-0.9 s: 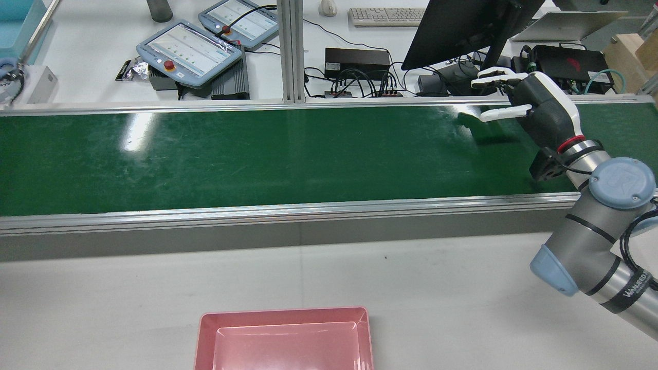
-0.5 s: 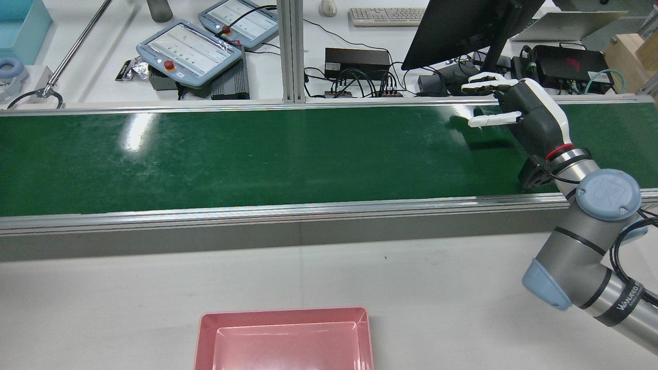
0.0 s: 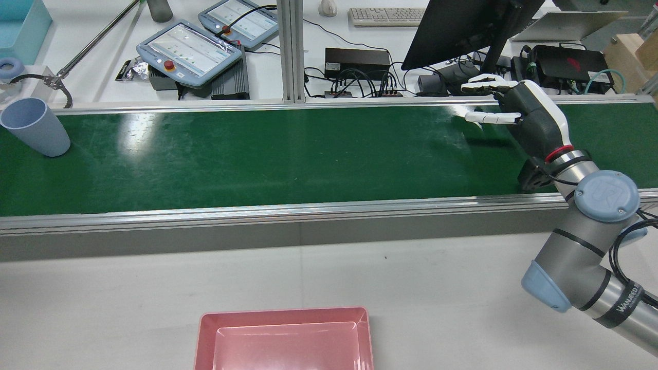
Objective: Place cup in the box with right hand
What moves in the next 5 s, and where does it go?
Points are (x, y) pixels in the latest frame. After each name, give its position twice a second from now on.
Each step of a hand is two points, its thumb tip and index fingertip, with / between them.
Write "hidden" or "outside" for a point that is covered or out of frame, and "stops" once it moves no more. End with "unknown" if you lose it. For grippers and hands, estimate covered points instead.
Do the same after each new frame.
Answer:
blue plastic cup: (36, 126) (109, 124) (161, 123) (230, 121) (301, 119) (351, 118) (415, 114) (444, 109) (458, 103) (450, 109) (409, 165)
right robot hand: (466, 117)/(462, 86) (464, 118)/(458, 85) (463, 119)/(454, 84) (456, 117)/(450, 83) (451, 125)/(444, 90) (447, 125)/(441, 92) (445, 124)/(440, 92) (443, 117)/(445, 89) (454, 115)/(461, 81) (448, 125)/(454, 86) (409, 186)/(407, 139)

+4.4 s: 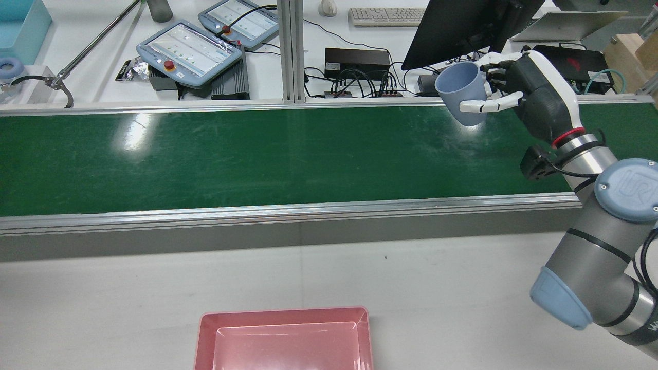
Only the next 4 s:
blue plastic cup: (463, 92) (421, 149) (379, 205) (338, 261) (304, 293) (271, 323) (242, 350) (242, 346) (243, 342)
right robot hand: (460, 107)/(468, 70) (421, 168)/(421, 124) (382, 230)/(374, 177) (343, 291)/(328, 231) (324, 320)/(308, 258) (306, 346)/(290, 282) (306, 355)/(289, 291) (432, 233)/(410, 180) (557, 111)/(531, 69)

